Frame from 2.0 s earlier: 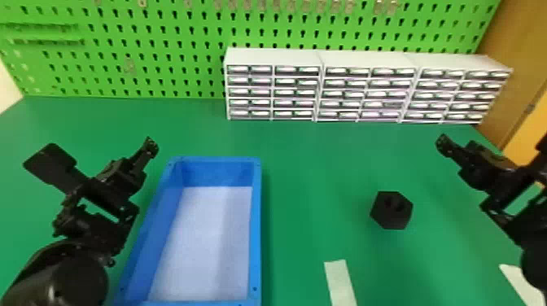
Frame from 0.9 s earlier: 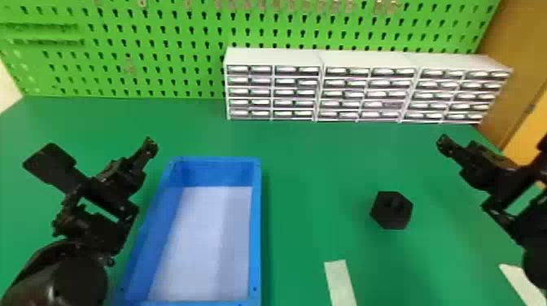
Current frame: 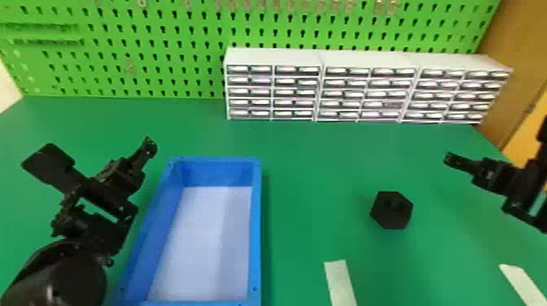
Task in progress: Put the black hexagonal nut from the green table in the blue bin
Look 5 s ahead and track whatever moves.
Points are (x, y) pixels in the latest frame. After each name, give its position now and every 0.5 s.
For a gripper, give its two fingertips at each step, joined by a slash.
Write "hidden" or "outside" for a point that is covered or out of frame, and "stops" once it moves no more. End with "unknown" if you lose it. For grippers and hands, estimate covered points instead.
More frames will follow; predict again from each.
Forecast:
robot's right gripper: (446, 156)/(474, 163) (442, 160)/(471, 167) (421, 171)/(450, 176) (404, 184)/(431, 188) (398, 192)/(424, 195) (396, 197)/(423, 201) (395, 200)/(421, 203) (395, 202)/(421, 205) (394, 204)/(420, 207) (393, 207)/(419, 211) (396, 208)/(411, 209)

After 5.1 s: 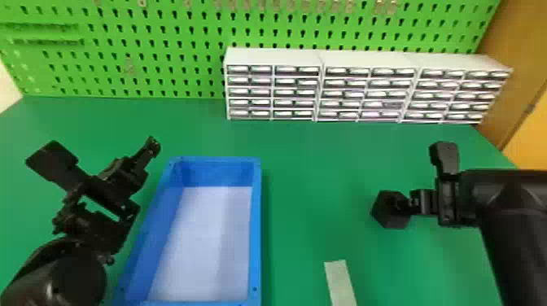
black hexagonal nut: (391, 209) (390, 208) (383, 177) (377, 146) (370, 115) (302, 102) (236, 139) (215, 159) (196, 178) (187, 195) (184, 198)
robot's right gripper: (397, 207)/(409, 208) (396, 207)/(407, 207) (397, 201)/(407, 201) (405, 160)/(416, 158) (375, 110)/(386, 107) (305, 98)/(315, 95) (241, 133)/(250, 128) (211, 157)/(221, 151) (202, 169)/(214, 159) (199, 180)/(229, 158) (202, 178)/(232, 156)

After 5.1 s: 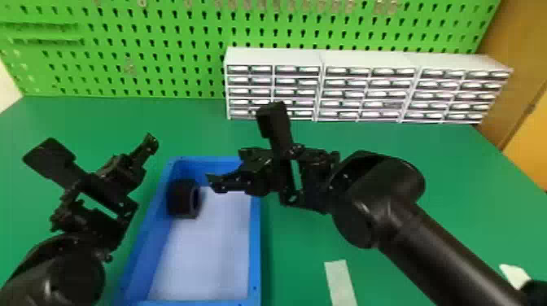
robot's left gripper: (117, 157)/(150, 136) (117, 158)/(149, 137) (116, 158)/(148, 138) (109, 158)/(142, 137) (98, 161)/(132, 140) (91, 165)/(127, 145) (97, 157)/(135, 140) (98, 152)/(137, 136) stops
robot's right gripper: (207, 175)/(237, 153) (269, 137)/(300, 124) (351, 121)/(386, 116) (433, 144)/(474, 150) (483, 158)/(523, 172) (489, 166)/(529, 181) (492, 165)/(532, 180) (491, 163)/(531, 177) stops

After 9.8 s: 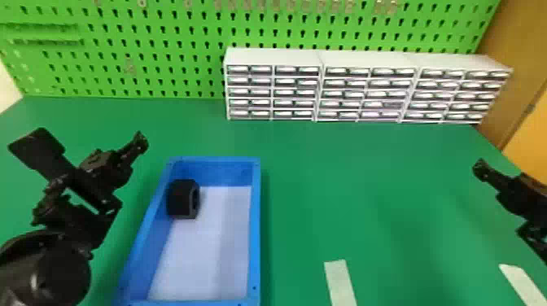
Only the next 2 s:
robot's right gripper: (479, 161)/(517, 174) (469, 162)/(505, 173) (465, 162)/(500, 172) stops

